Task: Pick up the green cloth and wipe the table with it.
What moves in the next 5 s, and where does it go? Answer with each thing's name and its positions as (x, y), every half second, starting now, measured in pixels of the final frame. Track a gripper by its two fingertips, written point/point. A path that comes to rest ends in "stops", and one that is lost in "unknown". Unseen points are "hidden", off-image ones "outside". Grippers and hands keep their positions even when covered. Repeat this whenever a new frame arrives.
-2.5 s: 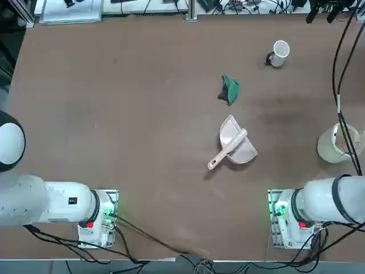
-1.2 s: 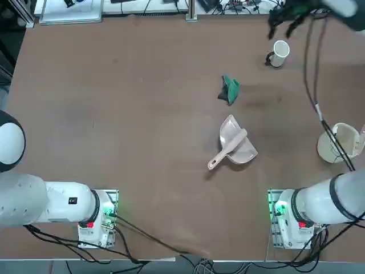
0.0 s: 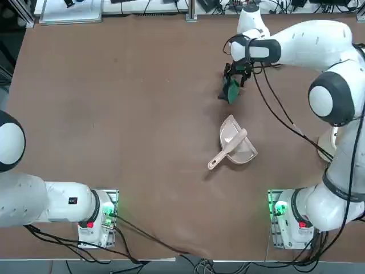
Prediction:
green cloth: (229, 90) (229, 90) (237, 91) (263, 94) (277, 96) (290, 98) (265, 98) (257, 97) (257, 98) (266, 100) (275, 102)
right gripper: (228, 83)/(242, 86) (228, 86)/(239, 89) (241, 85)/(245, 86) (266, 80)/(270, 80) (275, 83)/(278, 84) (283, 87)/(287, 87) (255, 86)/(259, 86) (252, 86)/(255, 86) (258, 86)/(261, 87) (264, 89)/(268, 89) (271, 91)/(274, 92)

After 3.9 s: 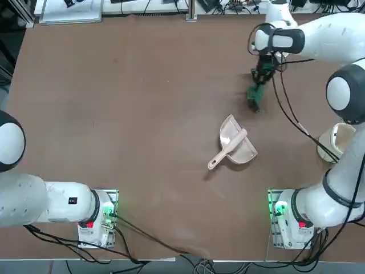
green cloth: (255, 97) (264, 99) (273, 101) (282, 103) (259, 99) (242, 95) (231, 92) (220, 89) (221, 91) (222, 92) (222, 94)
right gripper: (256, 86)/(259, 86) (263, 88)/(266, 89) (269, 91)/(273, 91) (276, 93)/(279, 94) (252, 86)/(255, 87) (236, 82)/(239, 82) (228, 79)/(231, 80) (220, 77)/(223, 78) (231, 66)/(239, 66) (243, 54)/(255, 54) (257, 43)/(273, 42)

